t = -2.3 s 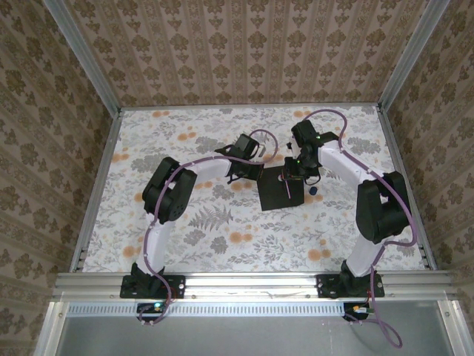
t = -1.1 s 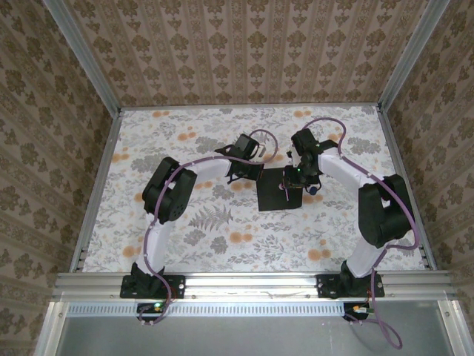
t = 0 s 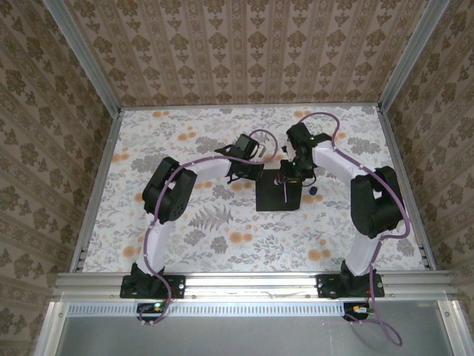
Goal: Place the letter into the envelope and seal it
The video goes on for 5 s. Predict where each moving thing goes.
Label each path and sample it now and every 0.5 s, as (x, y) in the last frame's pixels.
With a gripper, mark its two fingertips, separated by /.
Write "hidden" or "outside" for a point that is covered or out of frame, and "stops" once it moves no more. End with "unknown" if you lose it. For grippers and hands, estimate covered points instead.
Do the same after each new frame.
glue stick: (281, 181) (281, 189) stops
robot's right gripper: (283, 180)/(288, 180) (284, 188)/(289, 188) (281, 191)/(286, 191) (280, 189)/(286, 189) (281, 183)/(286, 183) (282, 190)/(288, 189) (282, 189)/(287, 188) (282, 182)/(287, 182) (282, 191)/(287, 190) (280, 193)/(285, 192) (280, 184)/(286, 184)

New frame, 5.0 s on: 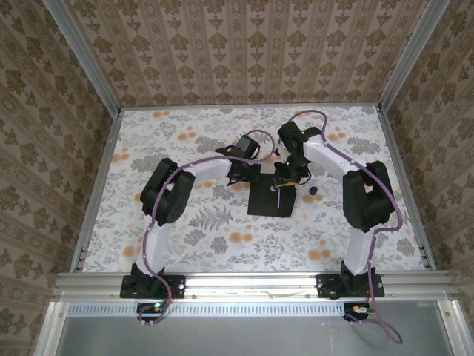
glue stick: (278, 188) (278, 193) (276, 198) (272, 197) (274, 188) (278, 176) (285, 164) (292, 157) (287, 147) (270, 139) (253, 138)
robot's left gripper: (253, 177)/(253, 177) (253, 178)/(253, 178) (252, 178)/(253, 178) (253, 178)/(253, 178) (252, 178)/(253, 178) (252, 178)/(253, 178) (255, 177)/(255, 177) (250, 168)/(255, 165) (241, 157)/(254, 145) (242, 153)/(249, 137) (241, 148)/(244, 130)
robot's right gripper: (280, 184)/(285, 184) (280, 188)/(286, 188) (277, 196)/(283, 195) (273, 195)/(278, 195) (281, 183)/(286, 183) (280, 174)/(286, 174) (289, 161)/(294, 161) (294, 158)/(299, 159) (291, 147)/(295, 149) (266, 138)/(270, 140) (254, 141)/(257, 143)

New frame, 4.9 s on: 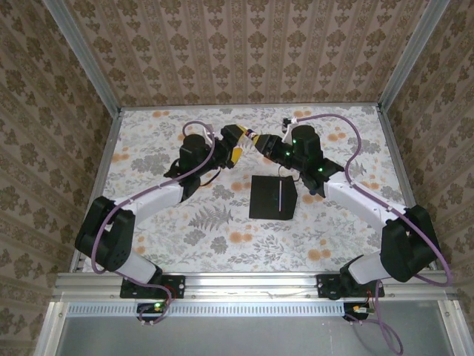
glue stick: (254, 137) (248, 140) (243, 143) (242, 143) (241, 143) (241, 143) (243, 143) (242, 143) (238, 143) (236, 149) (232, 157)
robot's left gripper: (241, 149)/(245, 131) (240, 147)/(242, 131) (241, 143)/(241, 130) (244, 142)/(244, 135) (244, 141)/(244, 136) (244, 141)/(244, 136) (245, 140)/(245, 135) (244, 141)/(243, 136) (239, 141)/(239, 137) (242, 142)/(244, 139) (233, 160)/(237, 160)
robot's right gripper: (255, 140)/(259, 142) (248, 142)/(251, 144) (243, 145)/(247, 147) (242, 145)/(246, 147) (242, 145)/(246, 147) (242, 144)/(246, 146) (243, 144)/(250, 147) (261, 132)/(268, 136) (277, 135)/(285, 140) (290, 141)/(298, 145) (297, 150)/(305, 154)

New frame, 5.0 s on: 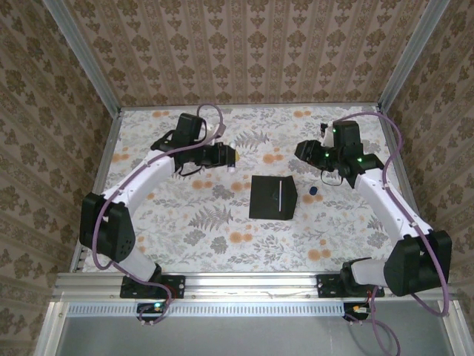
glue stick: (232, 157) (243, 181) (251, 188) (253, 191) (253, 194) stops
robot's left gripper: (233, 160)/(237, 159) (247, 184)/(251, 184) (253, 191)/(256, 191) (254, 194)/(258, 193) (253, 197)/(257, 196) stops
robot's right gripper: (297, 150)/(305, 154) (300, 173)/(303, 175) (301, 188)/(301, 188) (301, 192)/(301, 192) (301, 193)/(301, 193) (301, 196)/(301, 196) (296, 194)/(296, 194) (290, 191)/(290, 191) (280, 198)/(281, 198) (277, 193)/(277, 194) (276, 193)/(276, 193)

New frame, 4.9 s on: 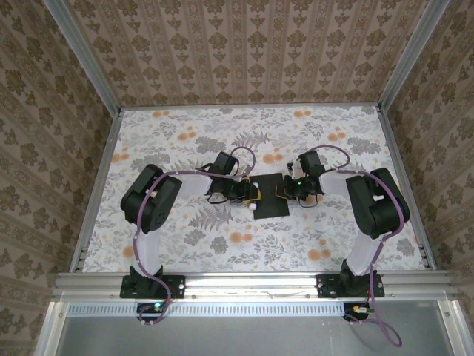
robot's right gripper: (276, 193)/(276, 193) (275, 192)/(275, 192) (272, 192)/(272, 192) (272, 191)/(272, 192) (270, 181)/(270, 181) (271, 184)/(271, 184) (272, 183)/(272, 183) (274, 190)/(274, 191) (274, 194)/(274, 195) (275, 194)/(275, 194) (277, 204)/(277, 204)

